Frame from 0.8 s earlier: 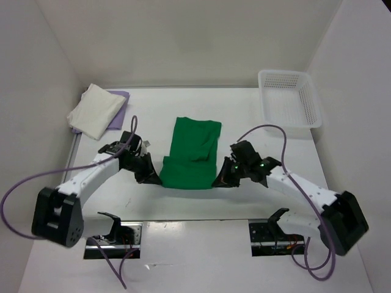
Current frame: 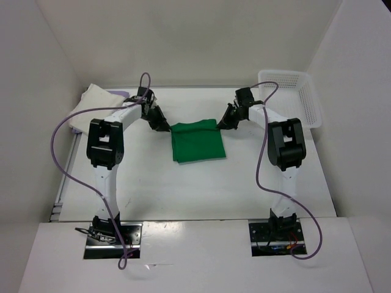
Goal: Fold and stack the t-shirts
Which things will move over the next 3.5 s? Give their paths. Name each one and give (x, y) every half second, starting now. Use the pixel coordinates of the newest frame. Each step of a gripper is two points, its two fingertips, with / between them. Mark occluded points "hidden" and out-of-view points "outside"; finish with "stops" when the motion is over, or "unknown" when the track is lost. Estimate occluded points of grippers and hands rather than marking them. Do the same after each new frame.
green t-shirt: (197, 142) (197, 142) (197, 136) (197, 134) (199, 133) (190, 129) (157, 120) (123, 110)
robot's left gripper: (170, 130)/(171, 129) (173, 131)/(180, 126) (187, 164)/(195, 160) (180, 153)/(191, 146) (168, 141)/(179, 133) (197, 127)/(197, 127) (124, 80)/(126, 76) (104, 135)/(110, 119)
robot's right gripper: (217, 127)/(217, 128) (210, 119)/(210, 119) (193, 127)/(193, 127) (195, 121)/(195, 121) (203, 98)/(211, 101) (222, 117)/(230, 122) (233, 123)/(240, 128) (225, 137)/(234, 143)

